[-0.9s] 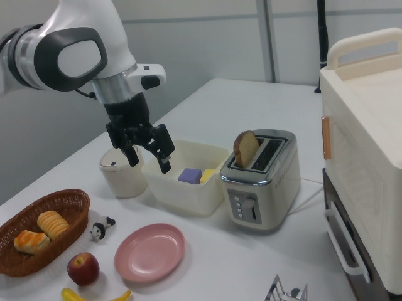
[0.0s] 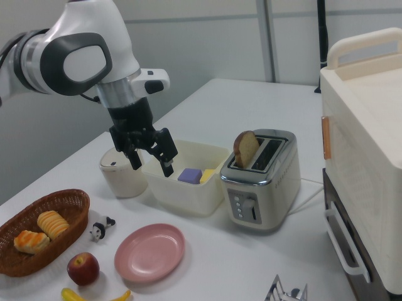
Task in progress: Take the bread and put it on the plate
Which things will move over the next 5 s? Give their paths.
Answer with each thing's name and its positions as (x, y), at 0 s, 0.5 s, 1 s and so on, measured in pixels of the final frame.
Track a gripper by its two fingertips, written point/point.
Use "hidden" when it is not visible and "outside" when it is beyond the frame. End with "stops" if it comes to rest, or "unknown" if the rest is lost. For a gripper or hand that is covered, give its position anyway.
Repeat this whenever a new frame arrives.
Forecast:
slice of bread: (247, 159) (247, 159) (247, 159) (247, 159) (247, 159) (248, 159) (247, 148) (242, 126) (238, 105) (211, 127) (172, 172)
gripper: (170, 174)/(140, 168) (190, 169)/(162, 164) (216, 167)/(188, 163) (245, 161)/(218, 157) (252, 155)/(226, 152) (246, 155)/(240, 155) (245, 154)/(241, 154) (243, 130)/(240, 130) (231, 93)/(228, 94) (206, 107)/(203, 107) (170, 159)/(166, 159)

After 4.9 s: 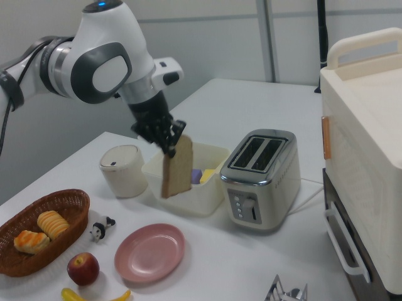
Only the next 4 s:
slice of bread: (177, 167) (140, 201) (127, 225) (152, 239) (174, 246) stops
gripper: (175, 153)/(172, 153) (141, 185)/(137, 185) (126, 211)/(122, 211) (137, 220)/(121, 220) (164, 220)/(129, 225) (184, 207)/(153, 210) (191, 188)/(166, 184) (185, 176)/(160, 163) unknown

